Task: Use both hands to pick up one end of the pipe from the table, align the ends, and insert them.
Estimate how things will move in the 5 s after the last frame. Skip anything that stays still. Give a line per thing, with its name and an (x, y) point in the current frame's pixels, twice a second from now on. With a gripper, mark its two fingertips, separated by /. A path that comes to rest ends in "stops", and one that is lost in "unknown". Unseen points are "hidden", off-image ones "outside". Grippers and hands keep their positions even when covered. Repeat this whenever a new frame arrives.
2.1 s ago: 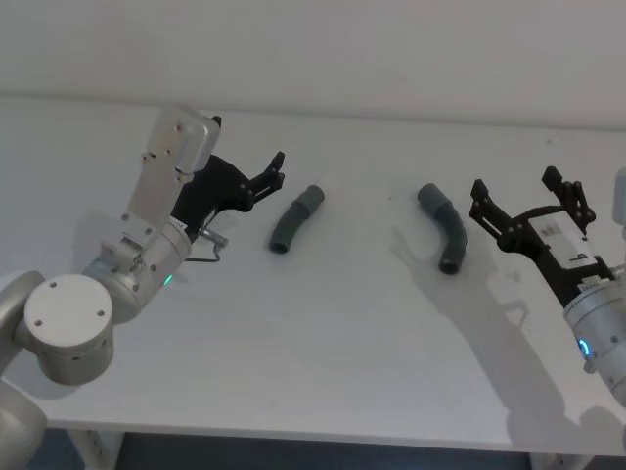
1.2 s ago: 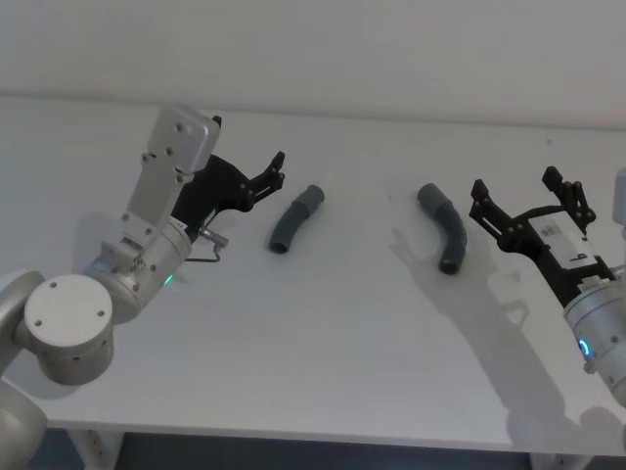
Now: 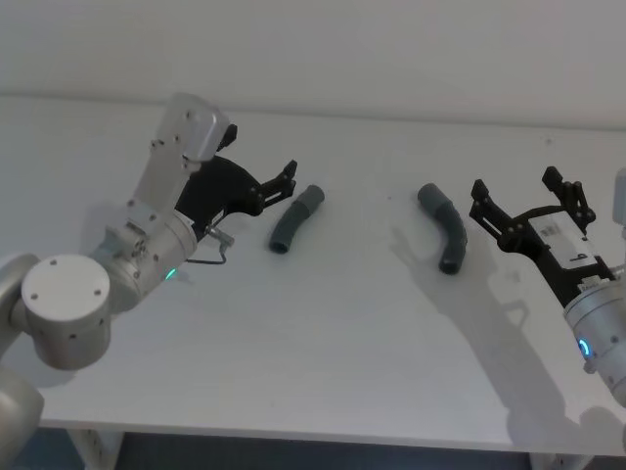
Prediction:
robot's left gripper: (237, 130)/(294, 167) (264, 150)/(313, 188) (275, 175)/(318, 213) (280, 186)/(322, 223) (289, 190)/(328, 227) (295, 190)/(332, 225) (304, 197)/(326, 218) (308, 200)/(322, 214) stops
robot's right gripper: (478, 183)/(546, 169) (478, 183)/(546, 169) (478, 183)/(546, 169) (478, 183)/(546, 169) (478, 183)/(546, 169) (478, 183)/(546, 169) (478, 183)/(546, 169) (478, 183)/(546, 169) (458, 197)/(521, 178) (442, 204)/(501, 186) (429, 200)/(486, 183)

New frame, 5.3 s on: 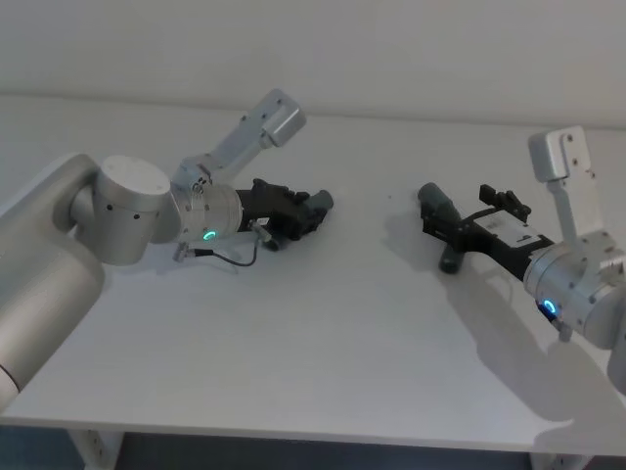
gray hose with white connector: (302, 216) (302, 216) (302, 216) (302, 216) (302, 216) (302, 216) (302, 216) (302, 212) (300, 190) (289, 169) (276, 159)
curved gray hose: (447, 226) (447, 226) (447, 226) (447, 226) (447, 226) (446, 226) (443, 226) (441, 222) (440, 194) (435, 168) (428, 171)
robot's left gripper: (308, 200)/(322, 214) (308, 200)/(322, 214) (308, 201)/(322, 214) (308, 200)/(322, 214) (308, 200)/(322, 214) (308, 201)/(322, 214) (308, 200)/(322, 214) (308, 200)/(322, 213) (310, 171)/(323, 186) (301, 151)/(312, 169) (291, 138)/(299, 159)
robot's right gripper: (425, 205)/(481, 187) (433, 216)/(488, 198) (434, 216)/(489, 203) (426, 221)/(481, 207) (420, 225)/(474, 212) (420, 224)/(466, 213) (432, 222)/(453, 217) (436, 218)/(450, 214) (437, 182)/(451, 178) (428, 158)/(442, 152) (416, 165)/(428, 157)

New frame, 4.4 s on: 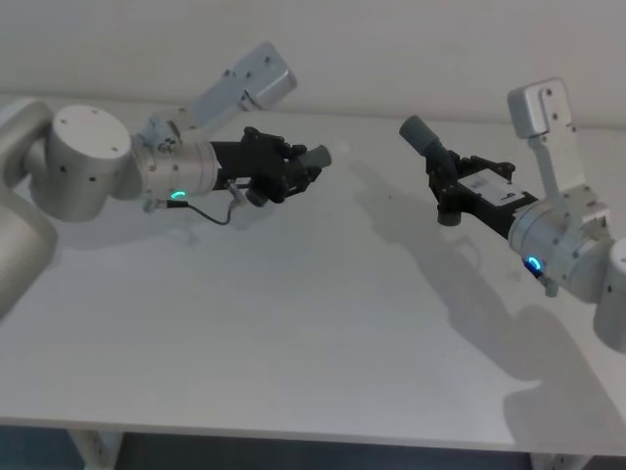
gray hose with white connector: (292, 171) (275, 159) (281, 159) (288, 159) (294, 159) (293, 161) (291, 164) (289, 167) (282, 167) (281, 168) (287, 176)
curved gray hose: (436, 168) (429, 168) (424, 182) (420, 196) (415, 211) (413, 208) (411, 205) (411, 203) (413, 202) (414, 202) (415, 197)
robot's left gripper: (305, 153)/(316, 171) (290, 140)/(299, 161) (304, 137)/(310, 160) (316, 145)/(318, 170) (311, 143)/(313, 168) (305, 139)/(308, 164) (308, 145)/(311, 170) (308, 153)/(310, 177) (297, 151)/(300, 176) (297, 152)/(300, 176) (304, 164)/(306, 188)
robot's right gripper: (430, 160)/(444, 154) (418, 162)/(431, 154) (405, 184)/(415, 173) (400, 204)/(406, 193) (400, 210)/(406, 198) (399, 210)/(405, 199) (397, 206)/(402, 195) (396, 201)/(402, 190) (399, 201)/(405, 191) (400, 201)/(407, 191) (401, 195)/(407, 185)

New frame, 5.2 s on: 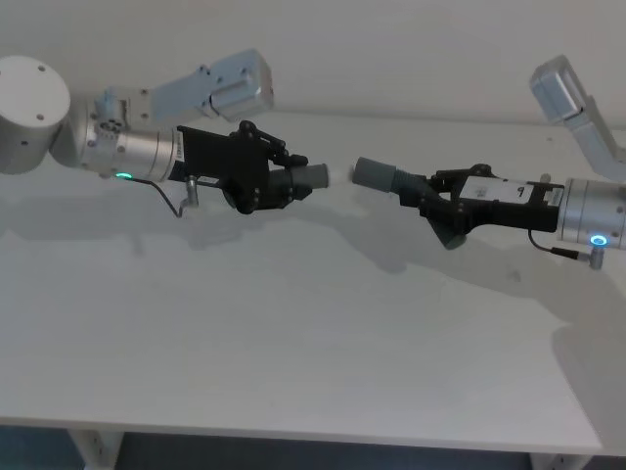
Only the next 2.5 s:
gray hose with white connector: (289, 180) (298, 177) (304, 177) (308, 184) stops
robot's left gripper: (307, 167)/(309, 190) (317, 161)/(320, 186) (324, 163)/(327, 187) (328, 171)/(330, 196) stops

